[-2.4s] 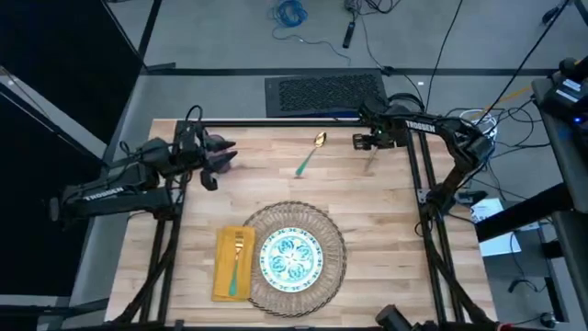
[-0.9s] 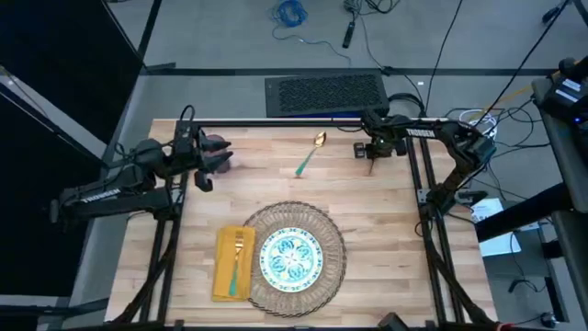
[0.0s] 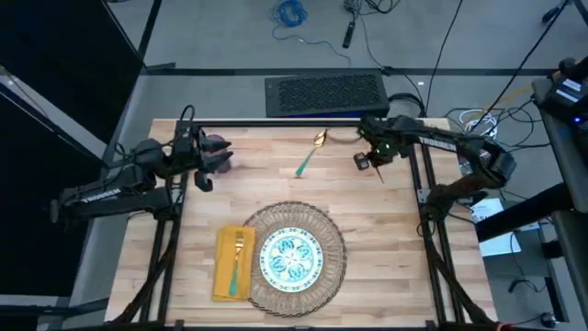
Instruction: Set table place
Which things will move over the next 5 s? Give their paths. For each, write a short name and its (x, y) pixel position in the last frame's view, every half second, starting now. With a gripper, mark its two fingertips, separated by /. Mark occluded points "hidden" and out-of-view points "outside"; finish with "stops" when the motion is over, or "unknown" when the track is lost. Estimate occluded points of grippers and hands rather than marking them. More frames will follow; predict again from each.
gold table knife: (374, 163) (367, 193) (361, 224) (355, 255) stops
left gripper: (231, 143)/(233, 153) (233, 148)/(234, 158) (235, 153)/(235, 163) (236, 158)/(235, 168) (236, 158)/(235, 168) (236, 158)/(235, 168) (236, 158)/(235, 168) (236, 156)/(235, 166) (235, 153)/(235, 163) (234, 150)/(234, 160) (233, 146)/(234, 155)
right gripper: (371, 160)/(375, 159) (365, 193)/(369, 193) (360, 227)/(363, 226) (354, 260)/(357, 260) (353, 262)/(356, 262) (352, 262)/(357, 262) (349, 259)/(359, 259) (340, 230)/(351, 229) (326, 182)/(335, 181) (314, 144)/(322, 144) (310, 148)/(320, 150)

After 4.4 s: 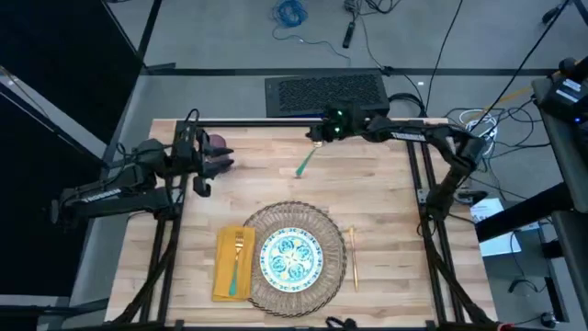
gold spoon with green handle: (311, 154) (311, 154) (311, 154) (311, 154) (311, 154) (311, 154) (313, 154) (318, 157) (320, 172) (321, 189) (325, 197)
right gripper: (315, 143)/(322, 143) (311, 148)/(320, 149) (308, 150)/(319, 153) (306, 151)/(318, 156) (305, 152)/(317, 158) (307, 153)/(315, 157) (311, 153)/(315, 156) (316, 156)/(319, 159) (319, 170)/(321, 173) (321, 186)/(323, 190) (324, 195)/(327, 198)

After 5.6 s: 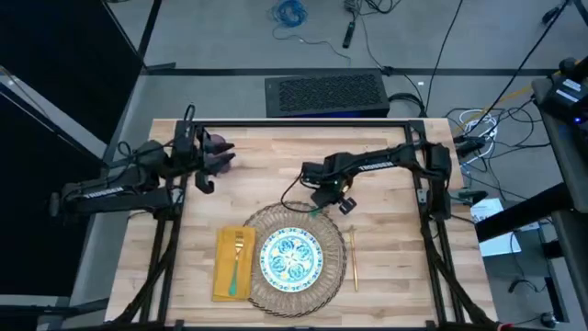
gold spoon with green handle: (332, 200) (333, 196) (333, 196) (333, 196) (333, 196) (333, 196) (333, 195) (333, 193) (338, 191) (357, 202) (377, 245)
left gripper: (234, 145)/(236, 154) (234, 145)/(236, 154) (235, 148)/(235, 158) (235, 159)/(233, 169) (232, 174)/(228, 184) (228, 179)/(223, 189) (226, 180)/(220, 190) (225, 180)/(220, 190) (222, 180)/(216, 190) (222, 180)/(216, 189) (222, 175)/(218, 185)
right gripper: (330, 198)/(333, 201) (325, 194)/(334, 201) (305, 182)/(312, 188) (313, 196)/(323, 203) (320, 200)/(330, 209) (323, 199)/(331, 206) (325, 198)/(331, 203) (327, 197)/(331, 200) (333, 195)/(336, 197) (354, 207)/(358, 207) (378, 252)/(381, 251)

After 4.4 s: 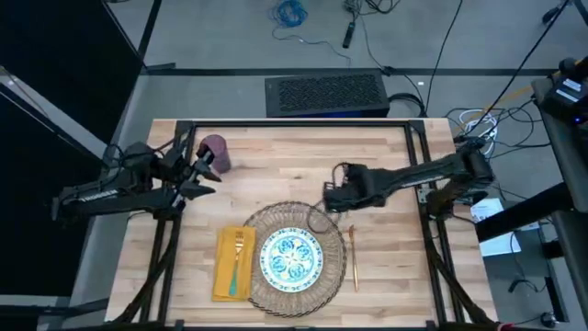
gold spoon with green handle: (352, 191) (377, 245) (379, 249) (381, 252) (381, 255) (375, 253) (374, 254) (372, 261) stops
left gripper: (222, 181)/(216, 190) (222, 176)/(218, 186) (223, 172)/(219, 182) (224, 169)/(220, 179) stops
right gripper: (348, 196)/(352, 197) (378, 251)/(381, 250) (379, 255)/(382, 254) (380, 258)/(383, 258) (379, 261)/(383, 261) (373, 258)/(377, 258) (372, 258)/(377, 258) (368, 258)/(379, 258) (366, 260)/(378, 260) (367, 262)/(376, 262) (368, 262)/(374, 262)

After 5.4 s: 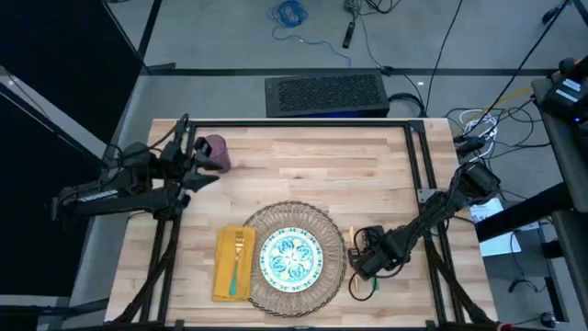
purple cup: (216, 154) (216, 154) (216, 154) (216, 154) (216, 154) (216, 154) (216, 154) (216, 154) (217, 153) (224, 152) (235, 150)
left gripper: (223, 167)/(220, 177) (223, 167)/(220, 177) (223, 167)/(220, 177) (227, 156)/(225, 166) (226, 140)/(228, 147) (210, 130)/(217, 134) (198, 138)/(204, 141) (192, 145)/(199, 149) (198, 147)/(205, 152) (206, 149)/(213, 154) (217, 149)/(224, 154)
right gripper: (368, 259)/(373, 259) (366, 257)/(374, 257) (364, 256)/(375, 256) (333, 221)/(340, 219) (303, 179)/(306, 173) (280, 139)/(282, 130) (265, 124)/(267, 119) (271, 124)/(272, 119) (266, 132)/(267, 129) stops

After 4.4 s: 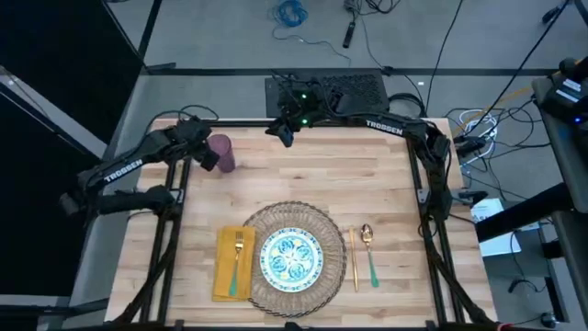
purple cup: (221, 153) (233, 151) (242, 149) (243, 149) (243, 149) (243, 149) (243, 149) (244, 148) (232, 160) stops
left gripper: (204, 149)/(210, 154) (215, 149)/(222, 154) (222, 148)/(228, 152) (210, 144)/(215, 147) (204, 143)/(210, 144) (210, 141)/(215, 143) (211, 140)/(217, 143) (211, 140)/(217, 143) (211, 140)/(218, 143) (210, 147)/(215, 151) (209, 152)/(214, 156)
right gripper: (266, 132)/(267, 129) (266, 132)/(267, 129) (265, 132)/(267, 129) (260, 132)/(263, 128) (254, 129)/(256, 123) (251, 131)/(252, 126) (248, 139)/(248, 134) (251, 141)/(250, 137) (262, 146)/(261, 143) (251, 137)/(252, 134) (282, 126)/(283, 122)

